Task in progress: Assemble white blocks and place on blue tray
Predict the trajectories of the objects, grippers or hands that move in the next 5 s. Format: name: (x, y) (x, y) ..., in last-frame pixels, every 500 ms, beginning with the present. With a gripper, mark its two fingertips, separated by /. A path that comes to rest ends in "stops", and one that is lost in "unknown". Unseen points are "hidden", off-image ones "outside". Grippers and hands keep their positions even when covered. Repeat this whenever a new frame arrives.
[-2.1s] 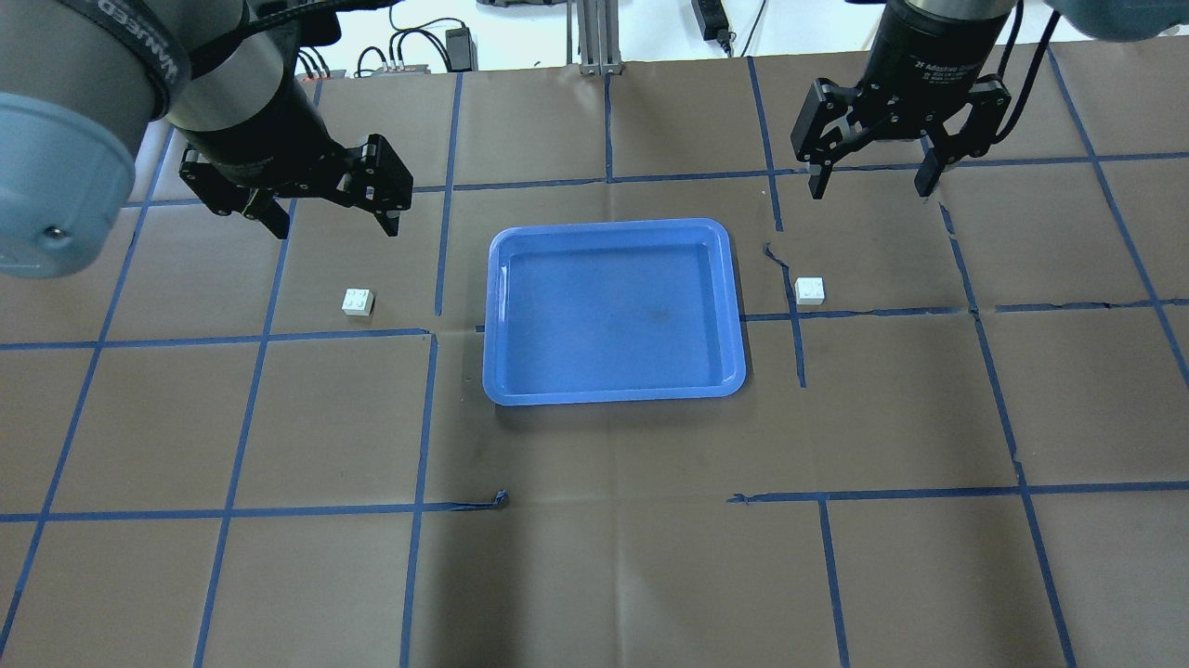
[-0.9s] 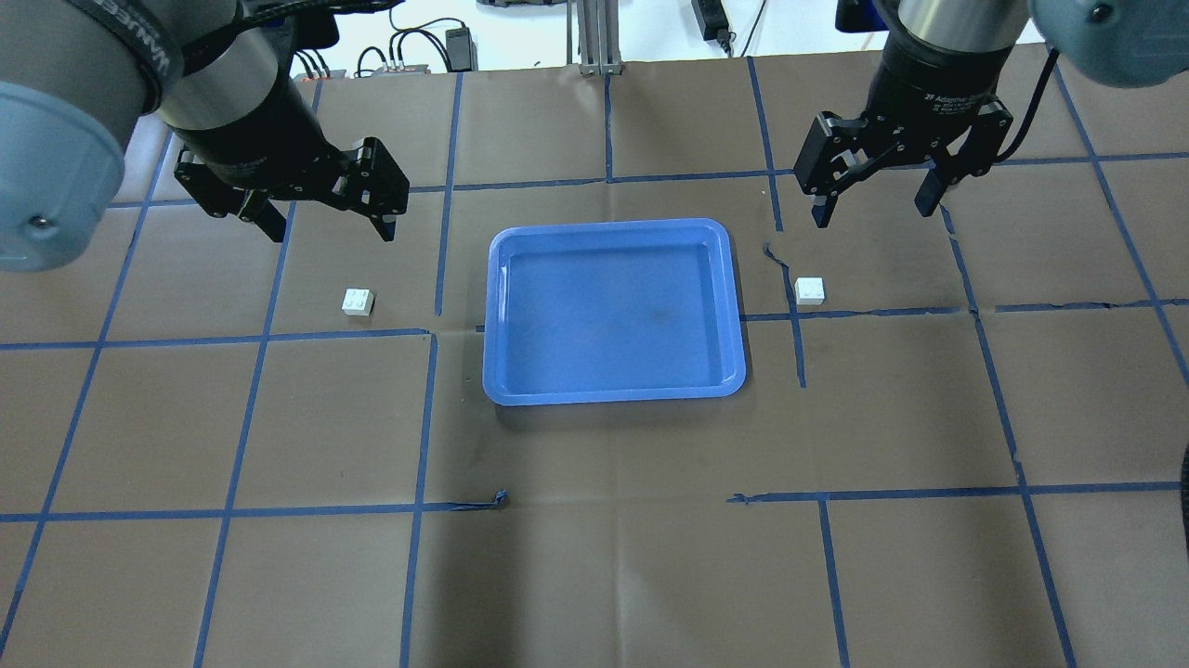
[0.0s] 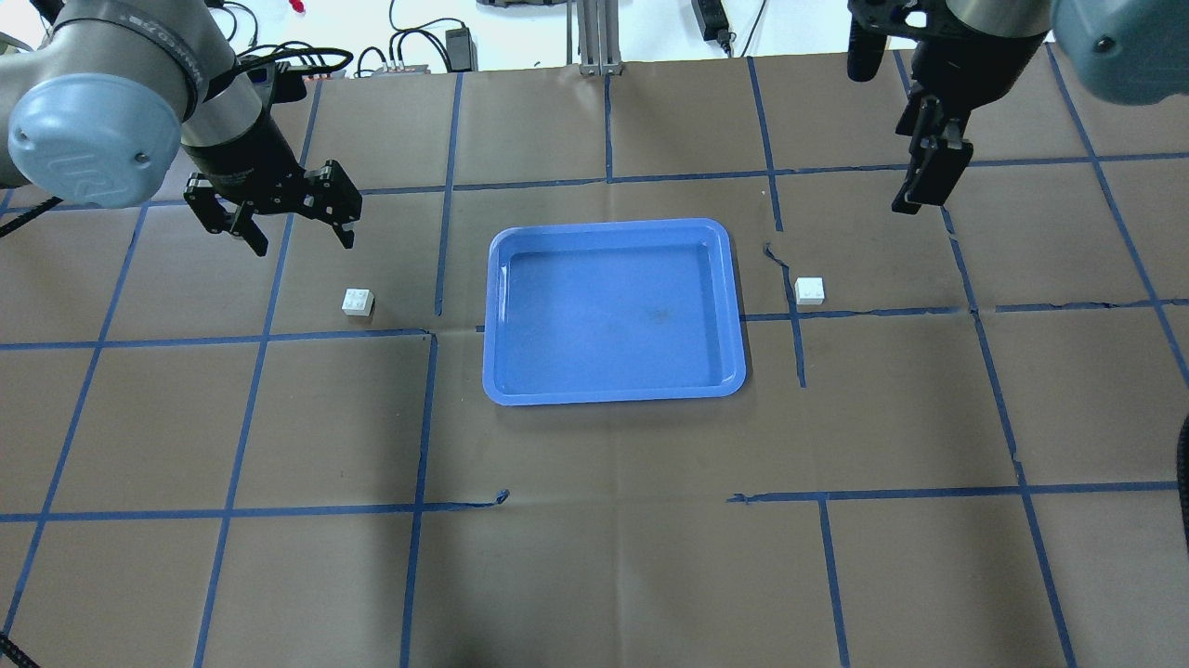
white block: (357, 302) (357, 302) (357, 302) (357, 302) (355, 290) (414, 282) (488, 296) (555, 321) hidden hidden (587, 325)
white block: (810, 291) (810, 291) (810, 291) (810, 291) (810, 291) (810, 291) (810, 291) (810, 291) (812, 284) (814, 275) (816, 257)
robot's left gripper: (270, 250)/(349, 243) (305, 256)/(371, 257) (328, 280)/(386, 285) (340, 294)/(384, 299) (349, 290)/(371, 292) (400, 268)/(422, 276) (505, 285)/(519, 303) (563, 306)/(567, 328) (587, 312)/(590, 335) (589, 304)/(593, 344) (575, 287)/(582, 343)
robot's right gripper: (900, 210)/(907, 139) (914, 228)/(898, 162) (858, 253)/(848, 193) (825, 287)/(819, 230) (815, 309)/(806, 252) (821, 318)/(808, 261) (828, 317)/(818, 265) (823, 314)/(815, 270) (819, 304)/(815, 279) (820, 298)/(816, 277) (829, 265)/(825, 243)

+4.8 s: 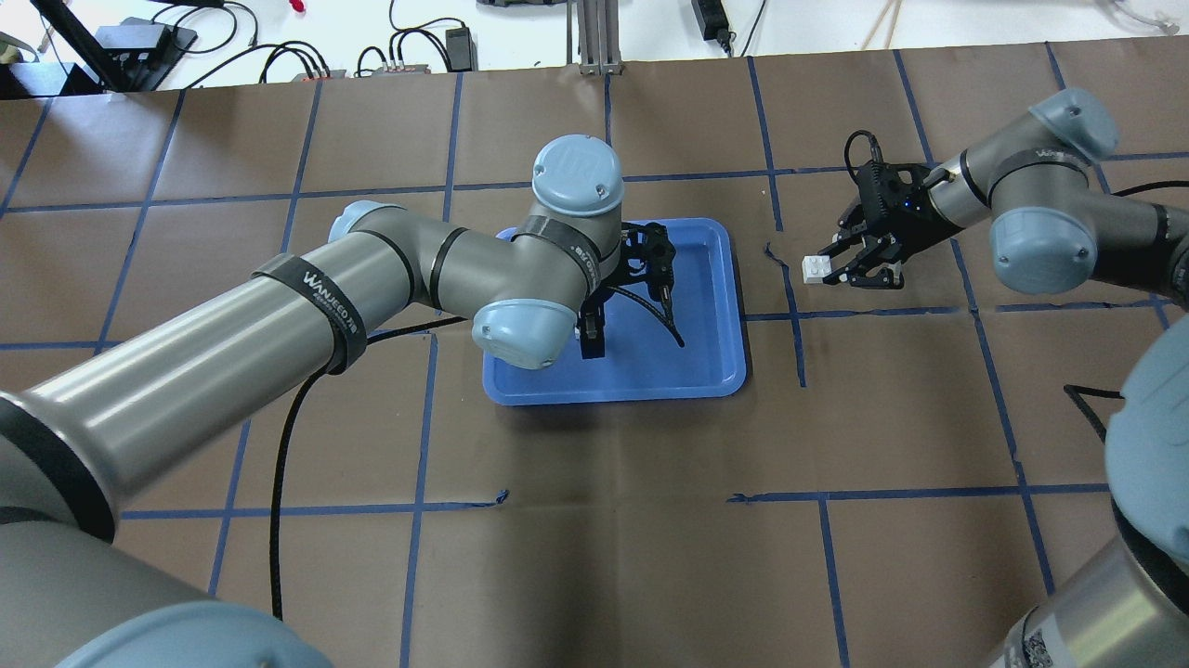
white block: (816, 269) (793, 246) (708, 254) (633, 279) (627, 297) (621, 315) (617, 319) (612, 322) stops
robot's left gripper: (584, 292)/(590, 345) (538, 280)/(549, 339) (468, 257)/(488, 320) (390, 220)/(445, 277) (310, 202)/(403, 215) (313, 222)/(409, 202) stops
robot's right gripper: (826, 280)/(822, 258) (815, 255)/(812, 233) (710, 262)/(709, 240) (638, 293)/(637, 270) (631, 321)/(630, 298) (630, 335)/(628, 312) (627, 329)/(625, 307) (620, 332)/(619, 309) stops

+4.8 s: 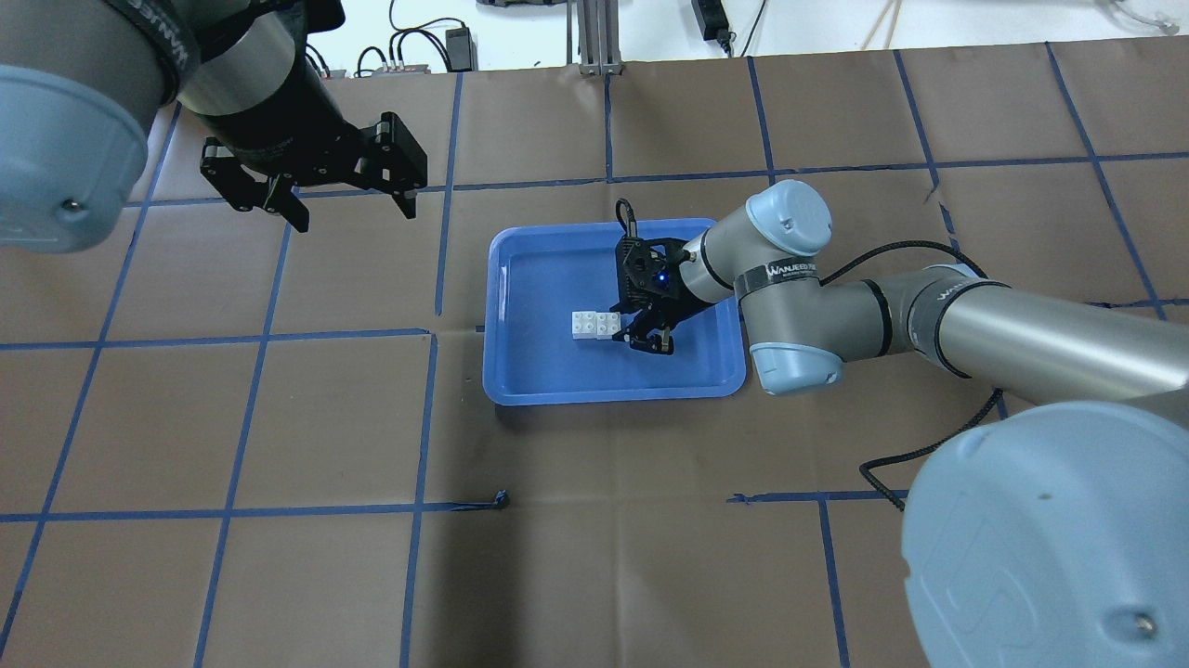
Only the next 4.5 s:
robot's right gripper: (617, 336)/(616, 313) (616, 333)/(615, 310) (616, 332)/(615, 309) (617, 338)/(616, 301) (619, 339)/(617, 292) (633, 319)/(638, 260) (682, 289)/(724, 244) (778, 238)/(862, 225) (832, 219)/(934, 218) (833, 220)/(938, 221)

